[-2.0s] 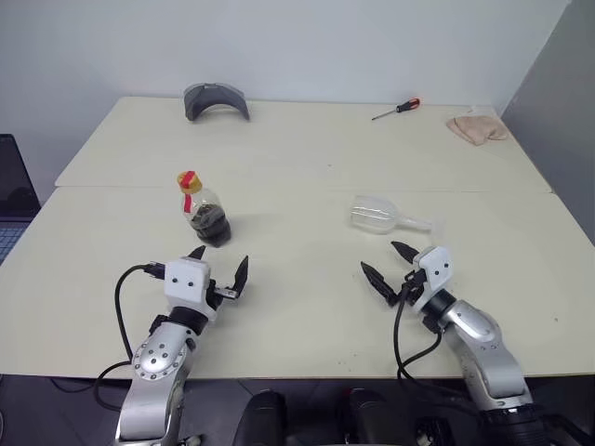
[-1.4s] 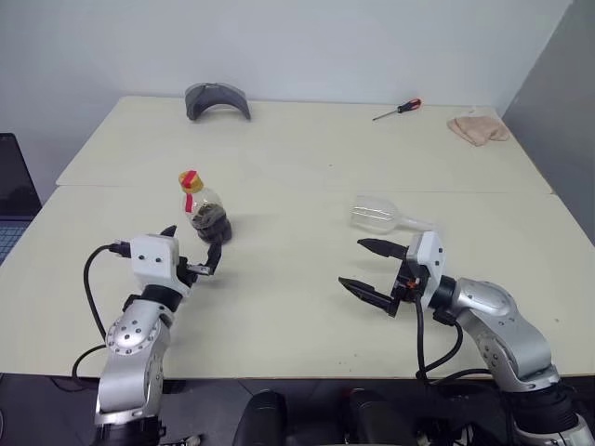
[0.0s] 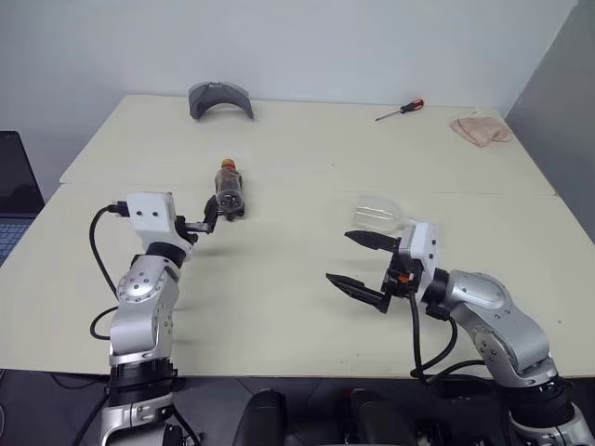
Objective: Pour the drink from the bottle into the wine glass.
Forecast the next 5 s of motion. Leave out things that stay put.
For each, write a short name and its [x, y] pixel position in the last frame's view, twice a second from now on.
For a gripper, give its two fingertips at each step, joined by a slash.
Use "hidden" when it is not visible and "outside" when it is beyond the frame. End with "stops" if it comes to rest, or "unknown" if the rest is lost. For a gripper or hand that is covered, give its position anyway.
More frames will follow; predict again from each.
plastic bottle of dark drink: [230, 190] [228, 190] [226, 190] [225, 190] [224, 190] [222, 190] [226, 182] [270, 157] [292, 153] [295, 161] [295, 166]
yellow bottle cap with red tape: [228, 164] [226, 165] [224, 165] [225, 165] [226, 165] [225, 164] [233, 156] [291, 118] [320, 110] [325, 120] [325, 124]
left gripper: [167, 194]/[215, 195] [185, 186]/[228, 187] [202, 179]/[240, 180] [202, 182]/[238, 184] [202, 186]/[236, 187] [204, 188]/[233, 190] [210, 192]/[236, 197] [240, 164]/[273, 181] [259, 156]/[293, 178] [265, 165]/[297, 186] [266, 171]/[302, 194]
right gripper: [326, 274]/[344, 234] [324, 270]/[343, 229] [322, 264]/[342, 224] [321, 262]/[341, 223] [320, 261]/[341, 222] [321, 260]/[341, 220] [320, 256]/[341, 218] [311, 225]/[331, 212] [291, 181]/[313, 176] [284, 166]/[308, 162] [282, 159]/[306, 157]

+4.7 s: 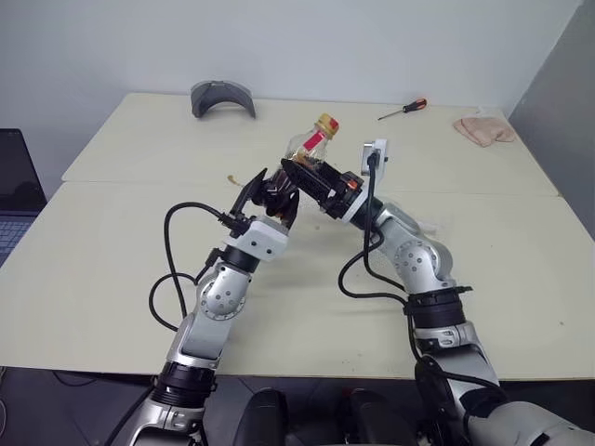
plastic bottle of dark drink: [297, 164] [294, 167] [296, 167] [293, 185] [280, 219] [276, 230] [275, 228] [275, 228] [277, 229] [306, 244] [331, 255]
yellow bottle cap with red tape: [327, 125] [324, 123] [319, 121] [300, 145] [274, 189] [271, 199] [270, 197] [270, 198] [273, 199] [308, 216] [338, 231]
left gripper: [267, 168]/[298, 189] [265, 172]/[305, 199] [248, 182]/[294, 209] [225, 209]/[268, 231] [227, 230]/[263, 254] [235, 227]/[269, 256] [251, 220]/[281, 248] [265, 215]/[294, 243] [275, 214]/[301, 235] [308, 229]/[327, 249] [335, 246]/[349, 266]
right gripper: [281, 160]/[306, 157] [282, 159]/[305, 157] [283, 162]/[306, 155] [277, 188]/[300, 171] [264, 226]/[287, 200] [258, 238]/[284, 204] [293, 283]/[309, 240] [308, 285]/[323, 244] [312, 278]/[328, 237] [327, 252]/[348, 211] [324, 245]/[349, 208]

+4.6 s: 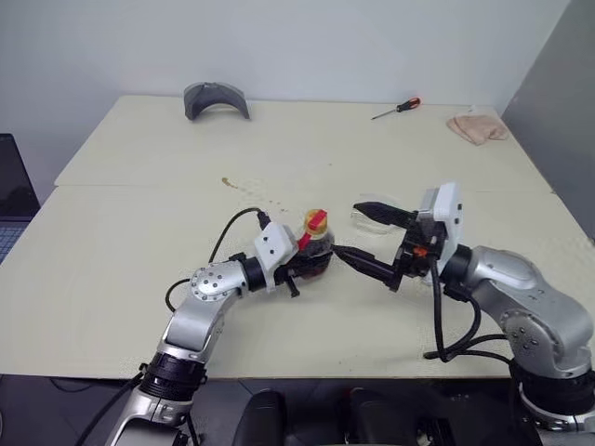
plastic bottle of dark drink: [313, 247] [336, 257] [337, 261] [338, 258] [338, 254] [339, 252] [346, 260] stops
yellow bottle cap with red tape: [316, 220] [344, 233] [346, 237] [346, 233] [346, 229] [348, 227] [358, 234] [363, 239] stops
left gripper: [316, 233]/[334, 253] [340, 249]/[352, 269] [342, 251]/[355, 270] [342, 245]/[357, 265] [342, 241]/[357, 261] [343, 240]/[357, 260] [350, 247]/[364, 267] stops
right gripper: [331, 246]/[353, 205] [322, 245]/[348, 208] [331, 244]/[338, 226] [340, 241]/[358, 214] [337, 236]/[365, 204] [330, 229]/[350, 210] [341, 240]/[347, 224] [348, 249]/[354, 226] [346, 249]/[361, 220] [344, 249]/[367, 213] [341, 252]/[367, 213]

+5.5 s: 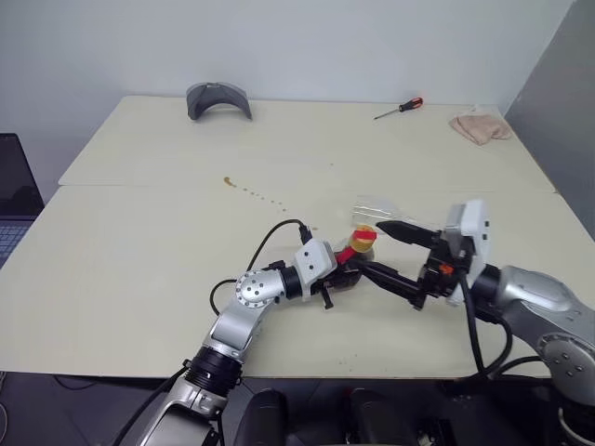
plastic bottle of dark drink: [349, 261] [349, 261] [349, 261] [349, 261] [349, 261] [348, 260] [334, 250] [262, 211] [219, 204] [196, 205] [195, 204]
yellow bottle cap with red tape: [363, 237] [362, 236] [362, 236] [363, 234] [392, 247] [424, 273] [426, 290] stops
left gripper: [351, 249]/[364, 269] [351, 249]/[364, 269] [351, 249]/[363, 269] [351, 249]/[363, 269] [351, 249]/[363, 269] [350, 248]/[363, 268] [332, 239]/[348, 257] [249, 201]/[277, 211] [204, 196]/[235, 200] [181, 205]/[216, 207] [165, 239]/[211, 243]
right gripper: [352, 263]/[376, 224] [363, 247]/[389, 215] [353, 249]/[378, 216] [342, 241]/[358, 219] [375, 248]/[385, 236] [407, 272]/[419, 261] [394, 288]/[414, 268] [334, 271]/[353, 234] [297, 262]/[316, 222] [281, 262]/[298, 220] [328, 251]/[349, 212]

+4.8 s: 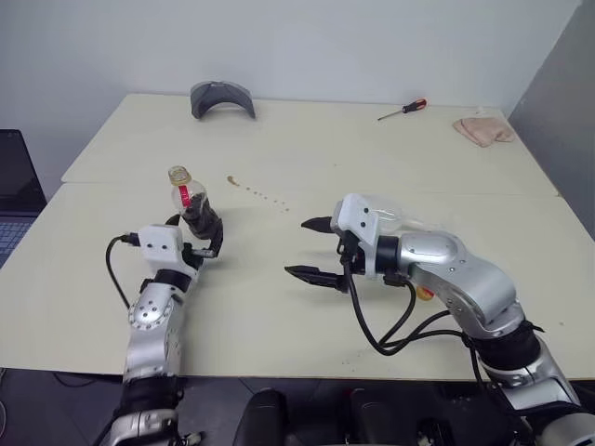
clear wine glass: [392, 218] [392, 218] [392, 218] [392, 218] [392, 213] [367, 190] [326, 183] [312, 188] [297, 190] stops
left gripper: [178, 215]/[220, 219] [223, 236]/[260, 254] [304, 231]/[328, 266] [318, 224]/[341, 260] [318, 226]/[341, 260] [289, 225]/[316, 254] [255, 218]/[285, 245] [243, 209]/[273, 237] [233, 204]/[264, 234] [231, 210]/[261, 239] [229, 229]/[258, 253]
right gripper: [284, 269]/[301, 225] [363, 240]/[381, 205] [408, 227]/[422, 199] [404, 230]/[413, 208] [405, 223]/[410, 215] [371, 212]/[380, 205] [320, 212]/[332, 209] [313, 224]/[329, 216] [308, 244]/[336, 226] [314, 244]/[342, 226] [328, 217]/[356, 193]

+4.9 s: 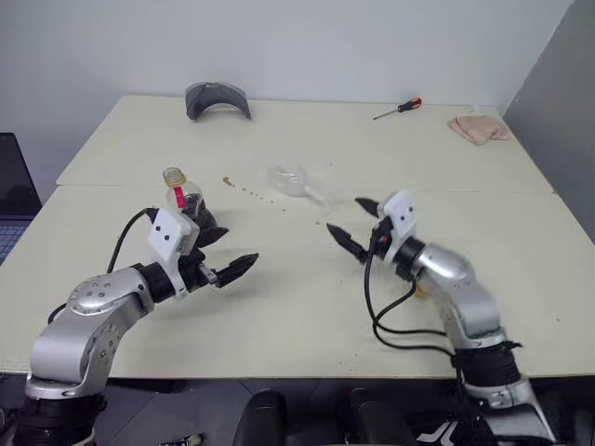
clear wine glass: [297, 187] [293, 190] [288, 193] [282, 196] [281, 198] [300, 201] [330, 207] [343, 214] stops
left gripper: [229, 230]/[258, 254] [229, 228]/[258, 252] [229, 234]/[258, 259] [233, 235]/[262, 260] [236, 234]/[265, 259] [240, 232]/[269, 259] [247, 231]/[275, 259] [259, 231]/[285, 258] [271, 233]/[296, 261] stops
right gripper: [326, 223]/[355, 199] [335, 194]/[362, 172] [311, 199]/[337, 178] [295, 207]/[317, 184] [302, 213]/[314, 189] [326, 206]/[329, 198] [356, 213]/[359, 202] [372, 227]/[377, 209] [374, 239]/[384, 213] [362, 232]/[372, 212] [358, 226]/[362, 207]

